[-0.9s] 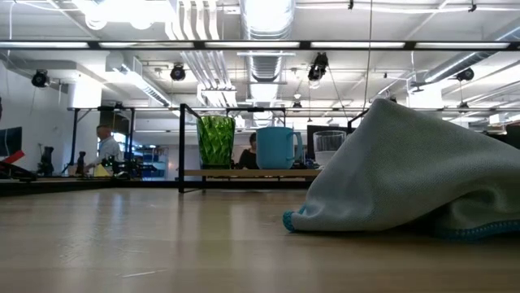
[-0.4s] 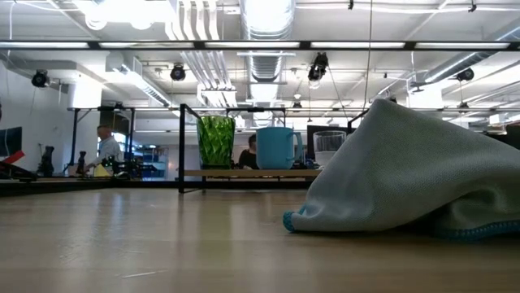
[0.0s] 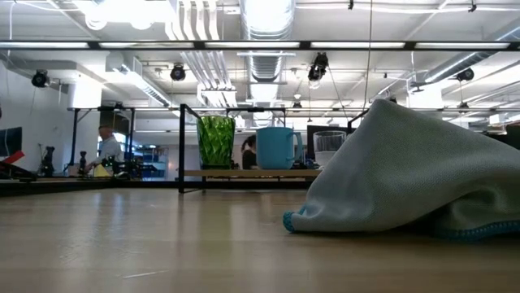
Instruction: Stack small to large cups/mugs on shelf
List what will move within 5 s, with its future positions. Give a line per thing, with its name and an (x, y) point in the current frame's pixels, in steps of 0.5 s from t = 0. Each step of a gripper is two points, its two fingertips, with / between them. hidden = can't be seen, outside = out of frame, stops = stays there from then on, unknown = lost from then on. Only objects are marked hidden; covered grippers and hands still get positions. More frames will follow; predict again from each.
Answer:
left gripper: outside outside outside outside (106, 5)/(104, 2) (121, 23)/(119, 19) (128, 50)/(127, 45) (131, 66)/(130, 61) stops
right gripper: outside outside outside outside outside (436, 10)/(439, 5) (428, 42)/(430, 37) (424, 60)/(426, 55) stops

